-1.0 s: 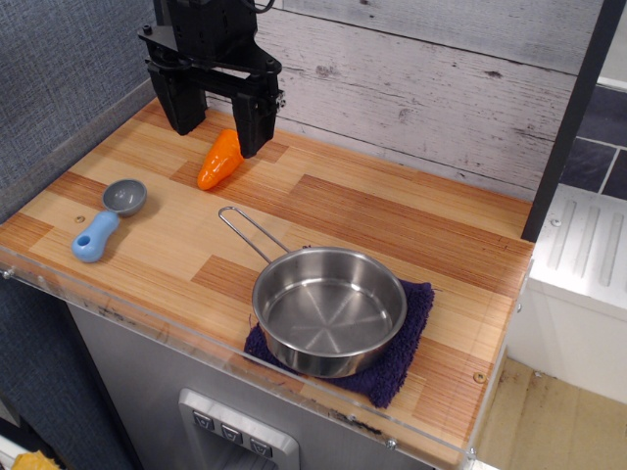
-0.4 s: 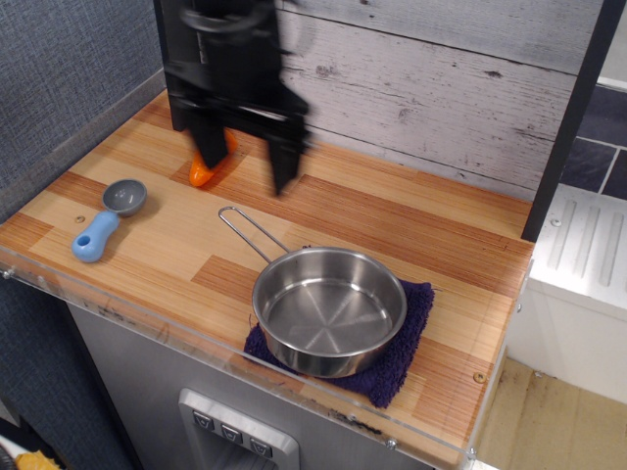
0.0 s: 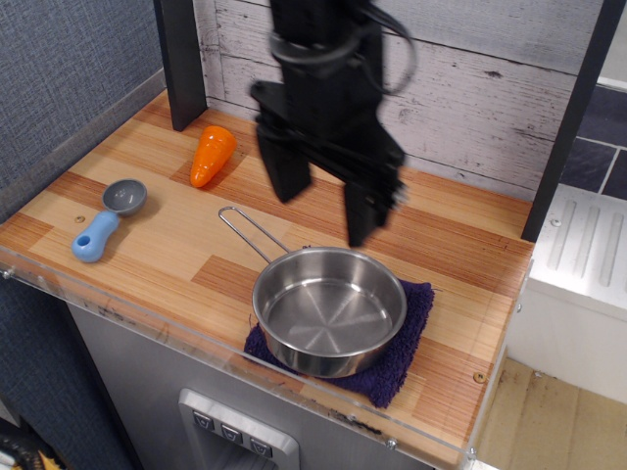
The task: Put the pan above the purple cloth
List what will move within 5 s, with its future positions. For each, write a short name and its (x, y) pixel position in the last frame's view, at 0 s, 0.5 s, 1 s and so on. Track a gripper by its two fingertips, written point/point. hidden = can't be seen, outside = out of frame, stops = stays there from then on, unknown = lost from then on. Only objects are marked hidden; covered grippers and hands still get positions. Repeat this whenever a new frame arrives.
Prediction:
silver pan with wire handle: (328, 309) (328, 309) (328, 309) (322, 292) (311, 263) (323, 194) (355, 158) (386, 187) (386, 204) stops
black robot gripper: (288, 199)/(358, 243) (314, 282)/(372, 339) (329, 343)/(378, 406) (339, 333)/(362, 368) (345, 301)/(353, 311) (358, 223)/(365, 229) (385, 176)/(392, 181) (406, 208)/(419, 216) (371, 178)/(411, 197) (312, 125)/(375, 152) (290, 130)/(360, 160)

